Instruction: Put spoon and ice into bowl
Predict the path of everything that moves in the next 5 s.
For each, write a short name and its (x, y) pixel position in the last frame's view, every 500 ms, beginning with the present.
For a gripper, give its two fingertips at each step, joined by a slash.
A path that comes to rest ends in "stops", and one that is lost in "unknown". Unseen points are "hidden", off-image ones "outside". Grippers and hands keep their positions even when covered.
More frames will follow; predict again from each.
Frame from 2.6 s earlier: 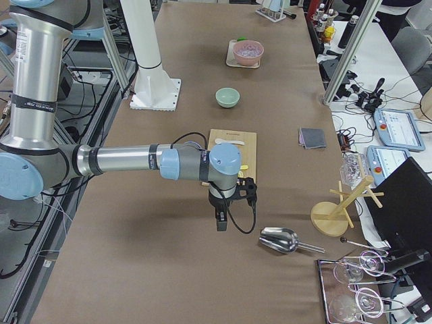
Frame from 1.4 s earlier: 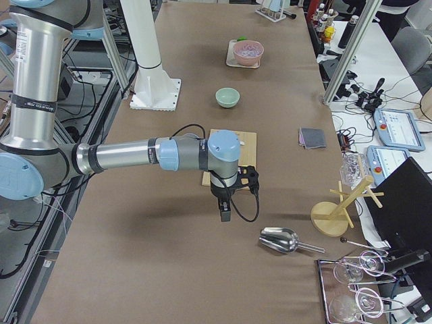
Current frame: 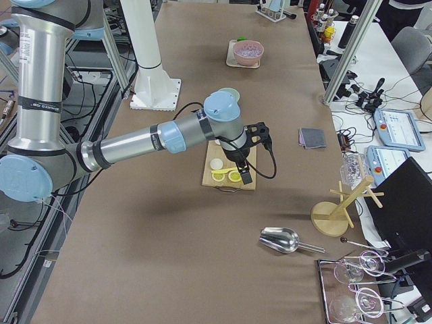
clear ice cube: (247, 53) (247, 53) (247, 53) (247, 53) (247, 53) (247, 53) (247, 53) (244, 59) (240, 65) hidden hidden
robot's left gripper: (265, 4)/(260, 10) (255, 27)/(254, 32) (251, 39)/(251, 45) (249, 46)/(248, 52) (248, 49)/(248, 54) (248, 50)/(248, 54) (249, 49)/(248, 52) (251, 49)/(250, 51) (239, 67)/(239, 68) (227, 84)/(227, 85) (227, 88)/(226, 90)
robot's right gripper: (242, 160)/(248, 180) (247, 142)/(249, 161) (248, 136)/(248, 154) stops

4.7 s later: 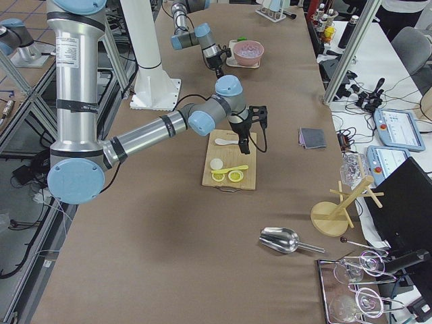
robot's left gripper: (226, 86)/(226, 88) (227, 88)/(226, 90) (227, 87)/(227, 90) (233, 77)/(231, 81) (248, 57)/(247, 61) (260, 32)/(258, 38) (264, 3)/(259, 10) outside stops
robot's right gripper: (248, 136)/(248, 153) (248, 135)/(248, 153) (248, 135)/(248, 152) (248, 133)/(249, 151) (249, 129)/(249, 146) (247, 125)/(247, 140) (241, 124)/(241, 138) (237, 128)/(237, 141) (237, 136)/(237, 147) (237, 141)/(236, 148) (236, 142)/(236, 144)

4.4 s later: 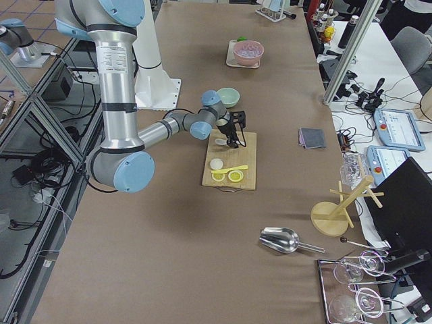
white spoon: (229, 142) (229, 139) (229, 133) (229, 120) (229, 107) (230, 97) stops
robot's left gripper: outside outside outside outside/(257, 0) outside/(257, 0) outside/(255, 1) outside/(254, 1) outside/(250, 0) outside/(240, 0) outside/(237, 1) outside/(236, 1)
robot's right gripper: (237, 141)/(237, 147) (236, 143)/(236, 145) (238, 132)/(238, 135) (237, 113)/(236, 115) (234, 101)/(232, 103) (235, 98)/(233, 99) (241, 95)/(233, 102) (250, 92)/(241, 101) (256, 96)/(251, 106) (260, 126)/(263, 139) (246, 168)/(253, 186)

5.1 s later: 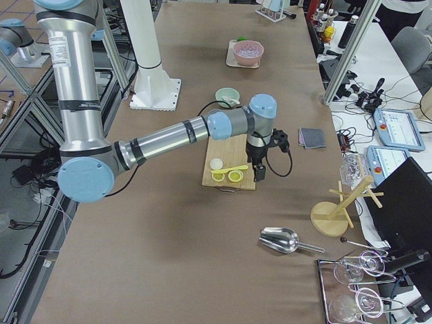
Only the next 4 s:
robot's right gripper: (240, 177)/(247, 197) (220, 197)/(225, 219) (218, 197)/(222, 220) stops

